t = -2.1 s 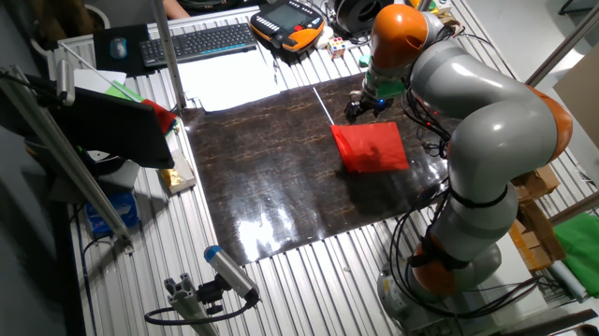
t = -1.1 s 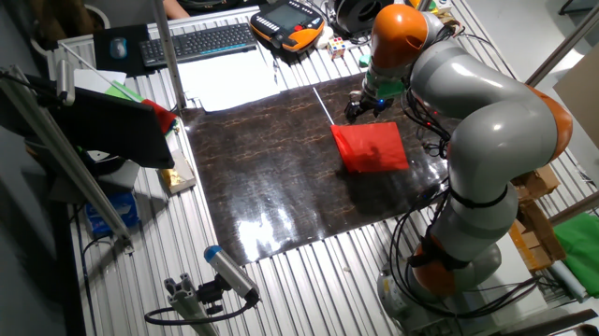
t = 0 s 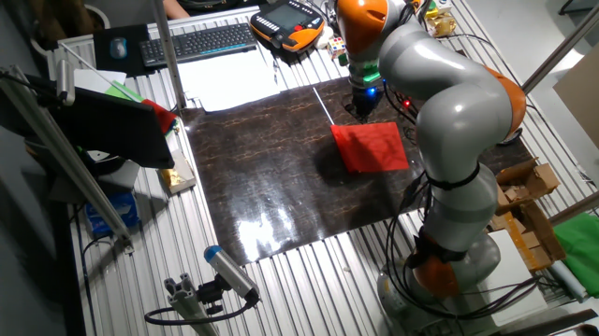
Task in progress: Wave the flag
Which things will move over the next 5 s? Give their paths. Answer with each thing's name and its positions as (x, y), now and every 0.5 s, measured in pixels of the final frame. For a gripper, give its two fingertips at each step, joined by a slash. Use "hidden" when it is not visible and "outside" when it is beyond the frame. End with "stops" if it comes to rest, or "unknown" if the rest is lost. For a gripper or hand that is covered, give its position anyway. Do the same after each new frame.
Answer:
gripper: (360, 122)/(364, 120) (362, 121)/(362, 121) (362, 121)/(362, 121) (362, 121)/(362, 121) (362, 121)/(362, 121) (362, 121)/(362, 121) (362, 121)/(362, 121) (362, 121)/(362, 121) (361, 121)/(361, 121) (350, 115)/(350, 115) (341, 109)/(341, 109)

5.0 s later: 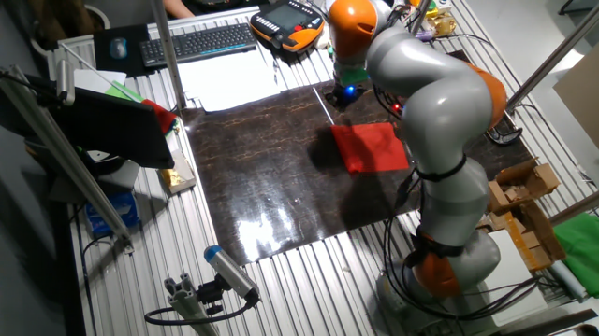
gripper: (341, 109)/(341, 109) (334, 107)/(334, 107) (332, 108)/(332, 108) (332, 108)/(332, 108) (329, 108)/(331, 108) (324, 110)/(333, 107) (322, 112)/(331, 108) (321, 113)/(331, 109) (322, 113)/(329, 111) stops

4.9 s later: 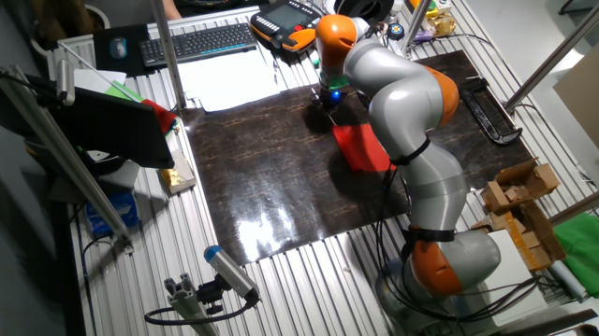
red flag with white pole: (370, 146) (370, 146) (368, 147) (366, 153) (362, 157) (357, 159) stops
gripper: (324, 113)/(326, 112) (325, 112)/(325, 112) (328, 109)/(328, 109) (333, 110)/(333, 110) (334, 112)/(334, 112) (334, 112)/(334, 112) (339, 111)/(339, 111) stops

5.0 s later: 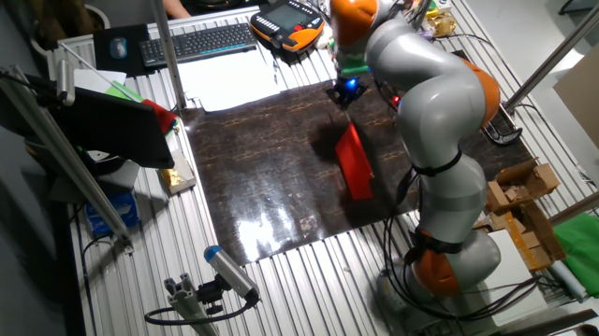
red flag with white pole: (355, 161) (368, 157) (381, 154) (375, 150) (359, 151) (360, 152) (366, 153) (380, 151) (388, 148) (396, 146) (405, 141)
gripper: (342, 109)/(342, 109) (358, 100)/(358, 100) (370, 94)/(370, 94) (370, 88)/(370, 88) (367, 90)/(367, 90) (367, 89)/(367, 89) (369, 89)/(369, 89) stops

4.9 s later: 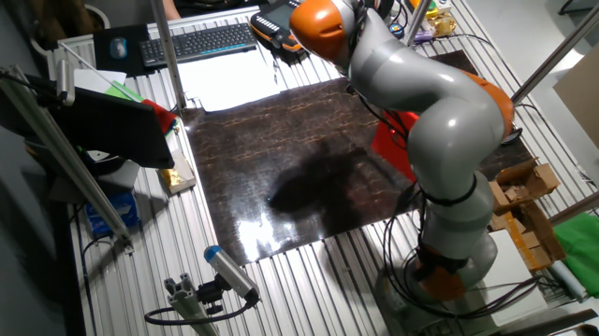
red flag with white pole: (404, 142) (408, 138) (399, 141) (390, 145) (381, 151) (370, 153) (363, 154) (367, 152) (385, 146) (396, 140) (387, 139)

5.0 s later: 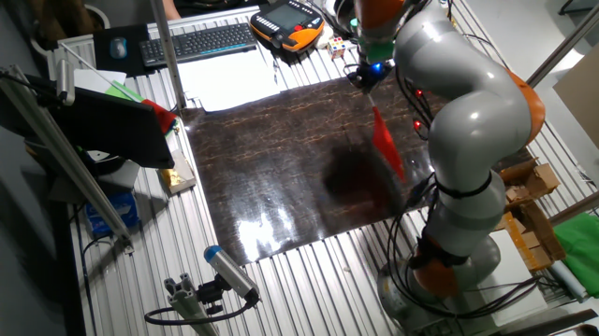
red flag with white pole: (387, 139) (367, 155) (354, 156) (366, 151) (385, 146) (401, 140) (404, 135) (395, 137) (376, 149) (362, 154) (353, 157)
gripper: (366, 91)/(366, 91) (359, 96)/(359, 96) (360, 94)/(360, 94) (373, 85)/(373, 85) (378, 83)/(378, 83) (384, 82)/(384, 82) (381, 83)/(381, 83) (368, 88)/(368, 88) (361, 93)/(361, 93) stops

